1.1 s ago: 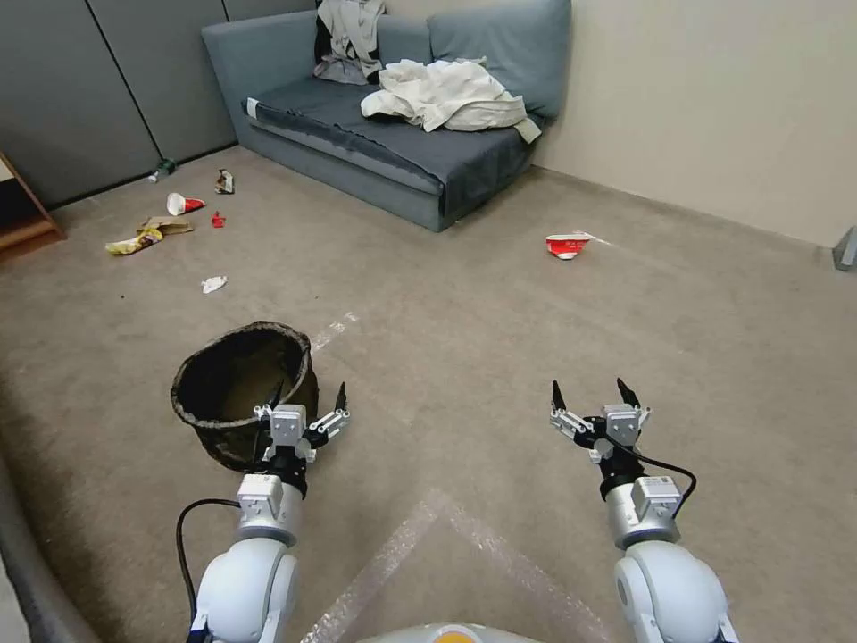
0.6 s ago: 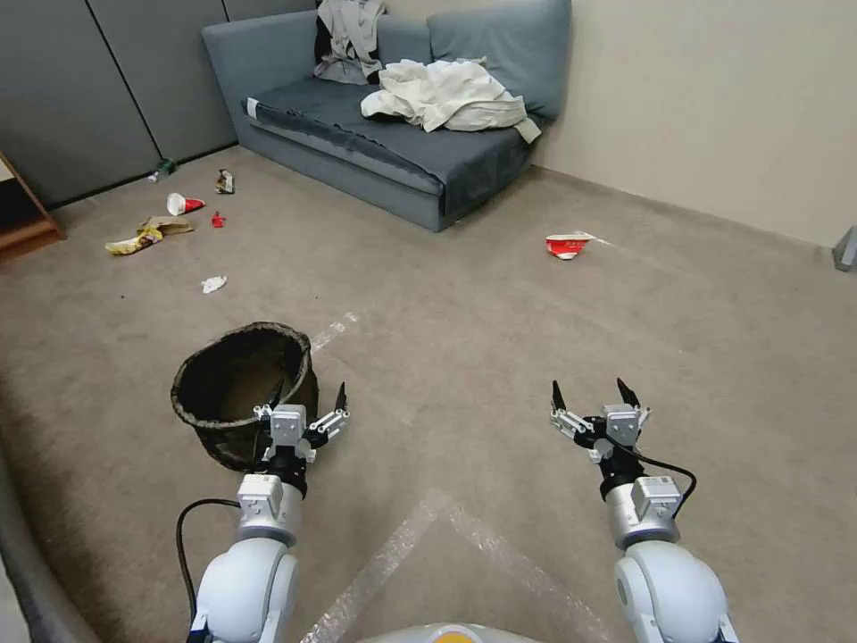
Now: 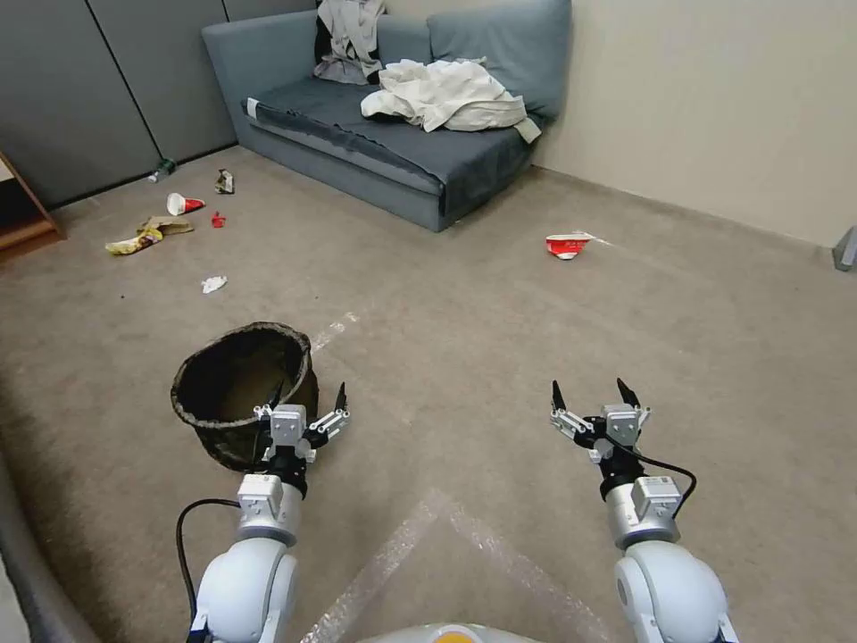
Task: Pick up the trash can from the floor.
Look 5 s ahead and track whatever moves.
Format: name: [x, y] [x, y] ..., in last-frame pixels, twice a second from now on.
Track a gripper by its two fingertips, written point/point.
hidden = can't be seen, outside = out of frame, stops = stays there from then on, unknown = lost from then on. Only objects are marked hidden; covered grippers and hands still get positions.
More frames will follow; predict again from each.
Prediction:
trash can with black liner: [248, 398] [248, 398] [248, 398] [248, 398] [276, 387] [323, 374] [320, 376] [310, 403] [300, 432] [292, 455] [292, 455]
robot's left gripper: [284, 380]/[345, 382] [228, 361]/[302, 362] [173, 348]/[263, 349] [176, 357]/[264, 357] [178, 362]/[265, 362] [177, 359]/[265, 359] [172, 357]/[262, 356] [172, 358]/[261, 356] [169, 360]/[258, 357] [163, 379]/[245, 372] [173, 416]/[243, 397]
robot's right gripper: [619, 375]/[555, 377] [647, 365]/[574, 361] [686, 359]/[601, 350] [677, 363]/[595, 355] [676, 363]/[594, 355] [675, 364]/[594, 355] [671, 364]/[590, 356] [669, 366]/[588, 358] [662, 368]/[583, 361] [660, 368]/[581, 362] [646, 382]/[571, 376]

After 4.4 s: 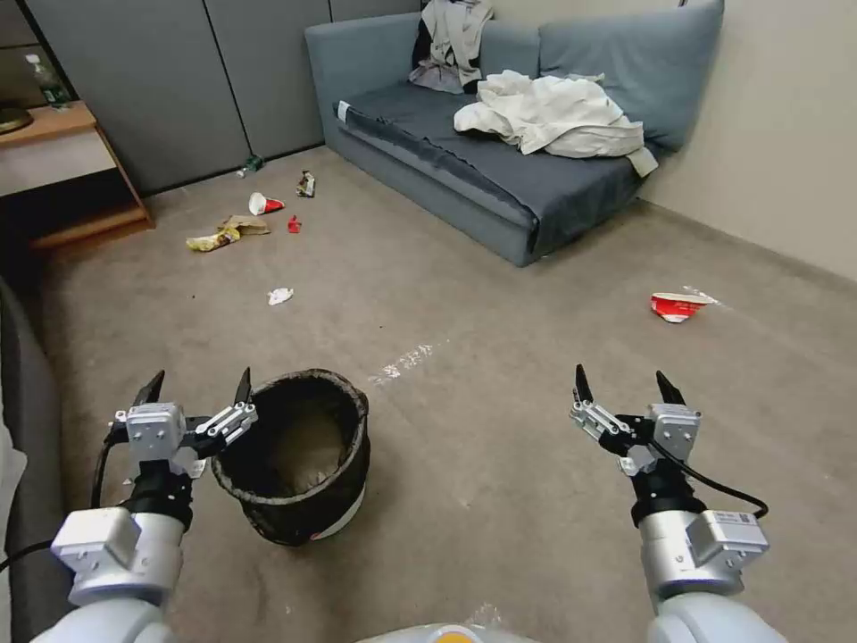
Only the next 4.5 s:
trash can with black liner: [292, 455] [292, 455] [292, 455] [292, 455] [292, 455] [296, 458] [315, 441] [338, 420] [347, 415] [347, 421]
robot's left gripper: [164, 370]/[251, 366] [172, 405]/[243, 389] [179, 444]/[244, 418] [198, 465]/[259, 439] [218, 470]/[247, 456] [233, 464]/[234, 463] [246, 427]/[247, 427] [271, 400]/[271, 400] stops
robot's right gripper: [661, 368]/[582, 361] [649, 379]/[574, 373] [637, 391]/[564, 385] [633, 396]/[561, 390] [632, 399]/[561, 394] [634, 397]/[562, 392] [639, 391]/[565, 386] [643, 389]/[569, 384] stops

